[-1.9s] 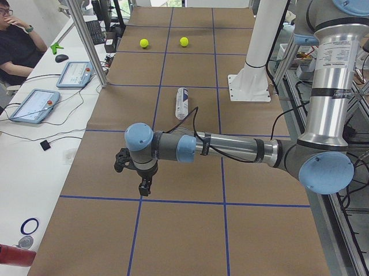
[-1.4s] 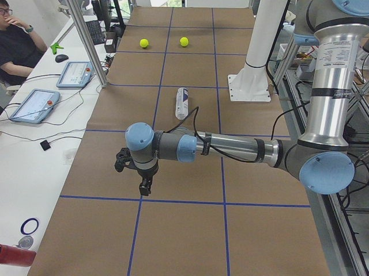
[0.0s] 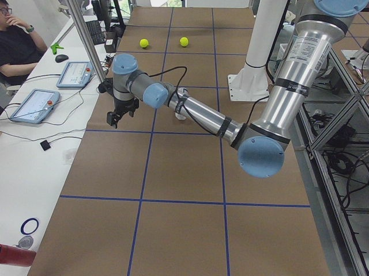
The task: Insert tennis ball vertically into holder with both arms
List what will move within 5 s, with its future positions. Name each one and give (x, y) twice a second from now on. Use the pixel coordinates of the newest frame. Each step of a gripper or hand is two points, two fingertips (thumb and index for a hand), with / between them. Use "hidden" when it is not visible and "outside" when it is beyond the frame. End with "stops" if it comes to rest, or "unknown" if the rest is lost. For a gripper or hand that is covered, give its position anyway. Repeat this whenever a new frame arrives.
hand on the right: (9, 22)/(6, 17) (40, 22)/(40, 18) (72, 22)/(75, 20) (87, 22)/(92, 21) (87, 22)/(92, 21) (87, 23)/(92, 21) (88, 24)/(94, 22) (89, 25)/(96, 23) (90, 26)/(97, 24) stops
robot's left gripper: (116, 129)/(131, 119) (127, 98)/(142, 91) (143, 84)/(158, 81) (164, 78)/(179, 76) (169, 76)/(183, 75) (174, 82)/(187, 82) (175, 86)/(188, 86) (174, 89)/(187, 89) (177, 90)/(190, 90) (178, 91)/(191, 91) (177, 93)/(190, 93)

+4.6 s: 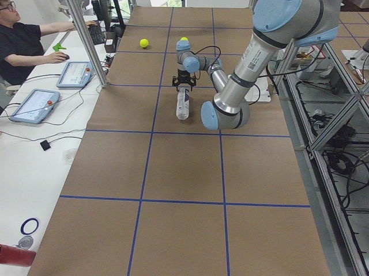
clear tennis ball can: (183, 103) (184, 103) (185, 103) (186, 103) (185, 102) (182, 93) (179, 81) (176, 70) (174, 69) (173, 71) (172, 73)
green grabber tool: (59, 47) (59, 47) (58, 47) (58, 47) (58, 47) (57, 49) (55, 48) (52, 47) (48, 46) stops
hand on the left: (62, 60)/(69, 57) (62, 60)/(68, 57) (61, 60)/(67, 57) (61, 59)/(66, 57) (59, 58)/(63, 55) (53, 54)/(56, 49) (51, 52)/(55, 51) (50, 51)/(54, 53) (45, 49)/(49, 52) (41, 48)/(45, 51) (41, 49)/(45, 52)
hand on the right: (90, 26)/(97, 24) (90, 28)/(96, 26) (90, 30)/(96, 29) (88, 32)/(94, 31) (83, 29)/(88, 28) (78, 27)/(82, 25) (68, 22)/(71, 20) (58, 18)/(60, 14) (64, 23)/(68, 21) (71, 27)/(76, 26) (71, 27)/(76, 25)
robot's left gripper: (178, 91)/(191, 91) (177, 93)/(190, 93) (179, 94)/(192, 94) (180, 95)/(193, 95) (181, 94)/(192, 94) (179, 85)/(190, 85) (174, 69)/(185, 70) (169, 54)/(180, 53) (164, 51)/(175, 47) (164, 57)/(175, 53) (163, 59)/(174, 55)

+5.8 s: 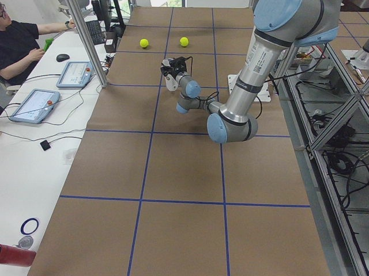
green grabber tool: (48, 43) (47, 43) (46, 42) (46, 41) (44, 40) (42, 38) (40, 37) (41, 37) (41, 37) (43, 38) (45, 41)
hand on the left: (40, 51)/(44, 53) (41, 52)/(45, 54) (41, 53)/(45, 55) (41, 55)/(45, 56) (38, 49)/(42, 50) (34, 43)/(38, 44) (31, 41)/(35, 42) (30, 55)/(34, 56) (29, 69)/(33, 70) (28, 73)/(32, 75) (28, 73)/(32, 75)
hand on the right: (73, 26)/(77, 24) (71, 24)/(76, 22) (70, 23)/(74, 20) (69, 21)/(73, 18) (70, 22)/(74, 20) (71, 24)/(75, 21) (72, 25)/(76, 22) (72, 25)/(76, 22) (72, 25)/(76, 22) (71, 22)/(74, 20) (69, 19)/(72, 16)
robot's left gripper: (163, 64)/(173, 60) (162, 65)/(173, 61) (162, 66)/(173, 62) (163, 66)/(173, 62) (162, 67)/(174, 62) (162, 67)/(174, 62) (159, 69)/(172, 64) (160, 74)/(174, 70) (166, 82)/(180, 78) (169, 86)/(182, 82) (166, 87)/(180, 83)

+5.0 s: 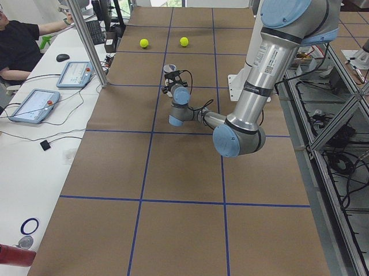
green grabber tool: (45, 41) (46, 41) (46, 41) (47, 41) (43, 35) (39, 29) (30, 25) (21, 22) stops
hand on the right: (69, 19)/(73, 16) (61, 26)/(65, 23) (53, 33)/(58, 30) (45, 40)/(51, 37) (39, 34)/(41, 30) (33, 27)/(31, 22) (25, 26)/(21, 21) (17, 26)/(11, 22) stops
robot's right gripper: (181, 1)/outside (180, 2)/outside (178, 3)/outside (174, 6)/(172, 1) (174, 14)/(173, 11) (178, 29)/(177, 25) (182, 37)/(181, 33) (185, 42)/(183, 37) (185, 44)/(183, 38) (184, 45)/(182, 40) (184, 46)/(182, 42)

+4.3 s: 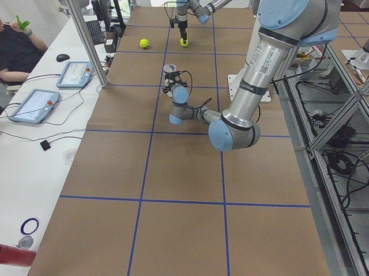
yellow tennis ball: (184, 42) (182, 40) (179, 39) (176, 36) (171, 34) (169, 32) stops
robot's right gripper: (185, 45)/(183, 40) (184, 46)/(182, 41) (182, 45)/(181, 41) (176, 40)/(175, 37) (170, 36)/(168, 34) (168, 35)/(167, 33) (169, 32)/(167, 31) stops

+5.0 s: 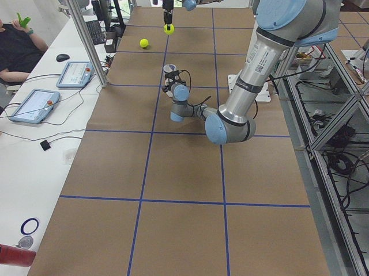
yellow tennis ball: (169, 29) (169, 30) (169, 30) (170, 31) (170, 34) (170, 42) (170, 49) (168, 54) (167, 57) (167, 59) (169, 60)
robot's right gripper: (169, 32)/(167, 30) (169, 32)/(167, 30) (169, 32)/(167, 31) (170, 33)/(167, 32) (171, 35)/(169, 34) (173, 40)/(170, 40) (171, 51)/(168, 50) (166, 58)/(163, 56) (165, 60)/(162, 58) (167, 62)/(164, 60) (168, 63)/(165, 61)

